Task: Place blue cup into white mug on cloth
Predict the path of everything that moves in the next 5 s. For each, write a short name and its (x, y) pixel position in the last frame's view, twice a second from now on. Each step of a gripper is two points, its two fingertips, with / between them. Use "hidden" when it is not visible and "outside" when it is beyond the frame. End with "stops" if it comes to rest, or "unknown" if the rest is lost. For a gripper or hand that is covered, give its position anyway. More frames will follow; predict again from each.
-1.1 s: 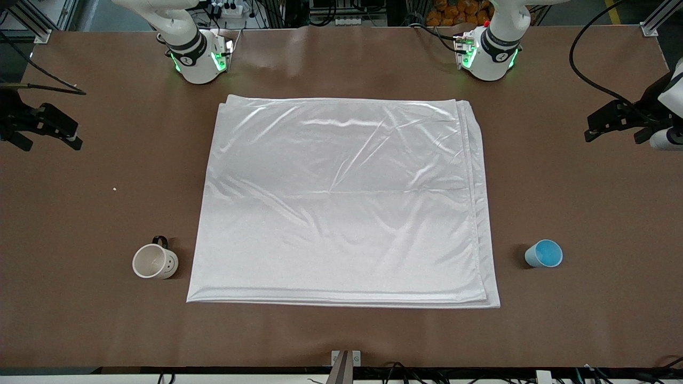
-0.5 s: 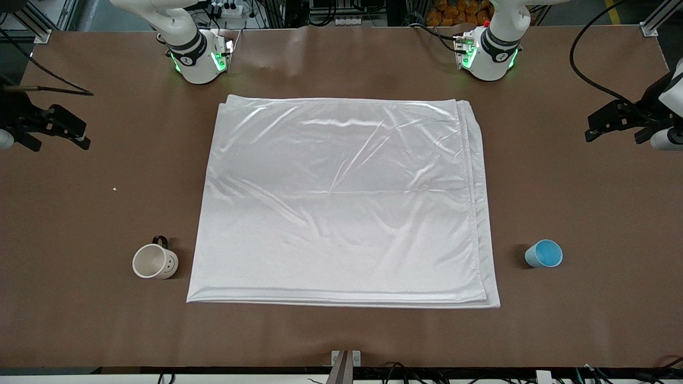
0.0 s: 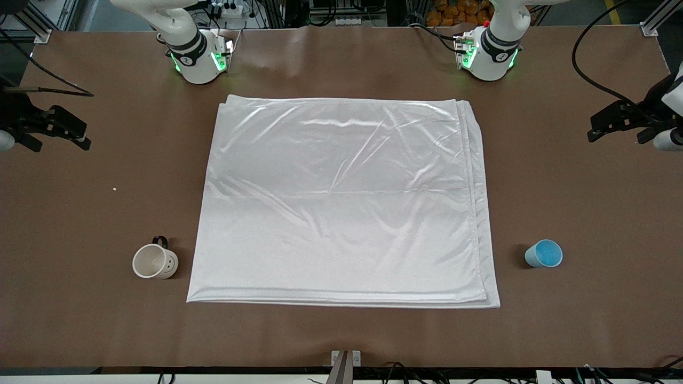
white mug: (156, 260) (156, 260) (156, 260) (156, 260) (156, 260) (160, 260) (201, 249) (285, 221) (346, 206) (370, 203) (371, 207)
blue cup: (544, 254) (544, 254) (544, 254) (544, 254) (544, 254) (546, 254) (551, 256) (548, 258) (513, 254) (473, 249) (448, 238)
left gripper: (89, 149)/(85, 134) (97, 153)/(94, 140) (144, 201)/(144, 190) (168, 225)/(168, 214) (168, 241)/(169, 229) (169, 244)/(169, 235) (209, 231)/(210, 222) (291, 204)/(293, 196) (351, 191)/(354, 184) (372, 189)/(378, 183) (369, 192)/(383, 186)
right gripper: (589, 141)/(592, 127) (585, 166)/(585, 153) (565, 214)/(565, 205) (556, 238)/(556, 229) (548, 252)/(548, 244) (548, 256)/(548, 249) (555, 256)/(555, 249) (553, 257)/(553, 250) (518, 253)/(518, 247) (475, 249)/(474, 242) (450, 239)/(448, 233)

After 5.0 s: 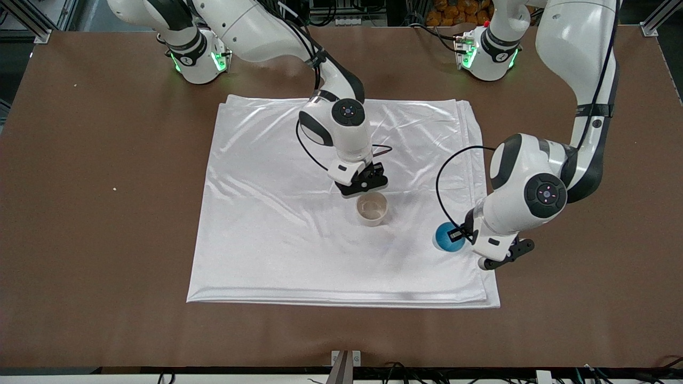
blue cup: (448, 238) (408, 220) (371, 198) (371, 201) stops
left gripper: (369, 192)/(383, 186) (341, 174)/(353, 164) (244, 151)/(251, 139) (137, 147)/(139, 133) (89, 154)/(87, 141) (92, 158)/(90, 144) (96, 156)/(94, 142) (105, 151)/(102, 138) (107, 150)/(105, 136) (114, 146)/(111, 132) (114, 144)/(111, 130)
right gripper: (450, 239)/(448, 233) (408, 222)/(406, 215) (369, 201)/(367, 194) (369, 205)/(367, 199) (370, 214)/(368, 207) (393, 227)/(390, 219) (488, 249)/(486, 240) (546, 242)/(545, 230) (595, 191)/(598, 177) (603, 150)/(607, 136) (602, 139)/(605, 125)

